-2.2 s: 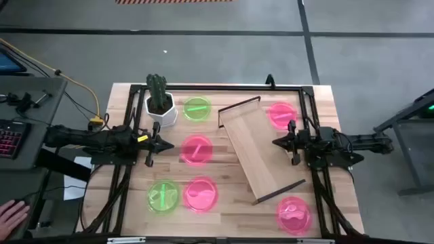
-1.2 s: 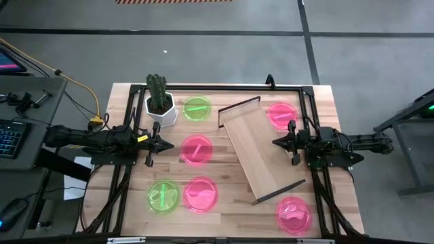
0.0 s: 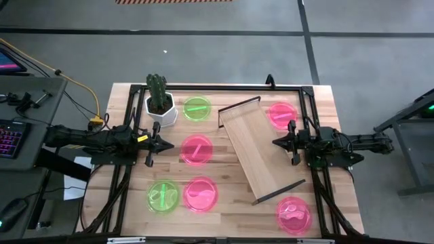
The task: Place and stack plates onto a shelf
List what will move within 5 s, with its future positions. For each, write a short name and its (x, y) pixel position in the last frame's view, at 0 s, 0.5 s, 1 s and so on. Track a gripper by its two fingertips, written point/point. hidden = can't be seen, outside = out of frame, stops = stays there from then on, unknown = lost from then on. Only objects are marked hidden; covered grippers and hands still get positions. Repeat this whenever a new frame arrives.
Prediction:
pink plastic plate: (282, 115) (282, 115) (282, 115) (282, 115) (282, 115) (282, 115) (282, 115) (282, 114) (283, 109) (283, 105) (278, 105)
robot's right gripper: (272, 142)/(272, 142) (272, 142)/(272, 142) (272, 142)/(272, 142) (284, 123)/(284, 123) (290, 96)/(290, 96) (294, 91)/(297, 92) (296, 100)/(302, 101) (295, 110)/(301, 111) (291, 110)/(297, 111) (294, 110)/(294, 110) (293, 105)/(293, 105)

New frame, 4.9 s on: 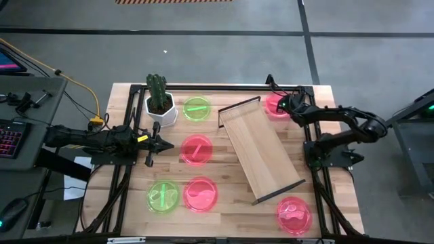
robot's right gripper: (293, 106)/(293, 106) (289, 103)/(289, 103) (294, 99)/(294, 99) (295, 110)/(295, 110) (291, 114)/(297, 116) (289, 112)/(294, 114) (287, 111)/(292, 114) (285, 111)/(289, 113) (285, 112)/(285, 112) (287, 107)/(287, 107) (293, 102)/(293, 102)

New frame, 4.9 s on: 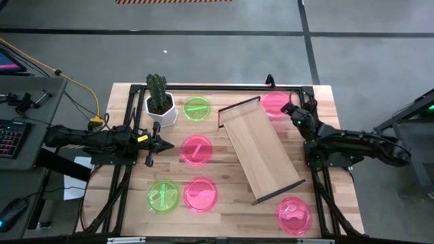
pink plastic plate: (275, 104) (280, 90) (272, 104) (256, 136) (267, 163) (270, 170) (273, 167) (274, 163) (273, 164) stops
robot's right gripper: (291, 104)/(291, 104) (296, 94)/(296, 94) (282, 87)/(282, 87) (265, 121)/(265, 121) (271, 149)/(271, 149) (274, 153)/(274, 153) (279, 153)/(279, 153) (278, 145)/(280, 143) (271, 137)/(274, 135) (270, 139)/(270, 139) (270, 140)/(270, 140)

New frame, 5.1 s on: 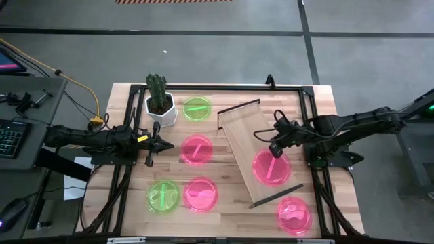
pink plastic plate: (271, 167) (271, 167) (271, 170) (272, 176) stops
robot's left gripper: (174, 147)/(174, 147) (174, 147)/(174, 147) (174, 147)/(174, 147) (174, 147)/(174, 147) (174, 147)/(174, 147) (174, 147)/(174, 147) (172, 137)/(172, 137) (180, 148)/(179, 152) (178, 178)/(176, 184) (177, 180)/(175, 187) (173, 187)/(170, 193)
robot's right gripper: (271, 140)/(271, 140) (270, 144)/(270, 144) (268, 148)/(268, 148) (267, 150)/(267, 150) (272, 131)/(272, 131) (264, 133)/(264, 133) (272, 115)/(272, 115) (274, 109)/(274, 109) (273, 110)/(273, 110) stops

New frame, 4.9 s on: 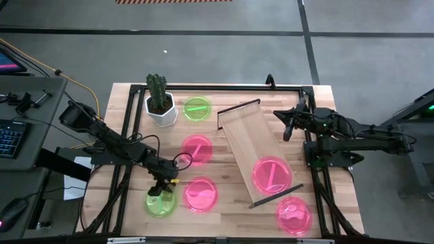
green plastic plate: (160, 200) (164, 203) (163, 204) (208, 164) (241, 125) (244, 129) (241, 133) (237, 137) (237, 138) (237, 138) (243, 135)
robot's left gripper: (173, 187)/(170, 193) (172, 187)/(172, 188) (170, 187)/(170, 187) (214, 131)/(214, 131) (232, 113)/(232, 113) (234, 115)/(234, 116) (235, 108)/(237, 111) (216, 117)/(217, 117) (208, 122)/(208, 122) stops
robot's right gripper: (274, 112)/(274, 112) (274, 112)/(274, 112) (274, 114)/(274, 114) (274, 114)/(274, 114) (275, 112)/(275, 112) (275, 112)/(275, 112) (272, 113)/(272, 113) (253, 124)/(253, 124) (241, 132)/(241, 132) (244, 137)/(244, 137) (251, 133)/(251, 133)

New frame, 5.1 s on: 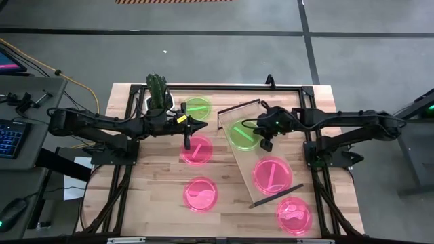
robot's right gripper: (254, 132)/(254, 132) (256, 132)/(256, 132) (257, 134)/(257, 134) (259, 132)/(259, 132) (264, 149)/(264, 149) (267, 172)/(267, 172) (265, 172)/(265, 172) (264, 170)/(264, 170) (264, 167)/(264, 167) (263, 165)/(263, 165) (255, 145)/(255, 145)

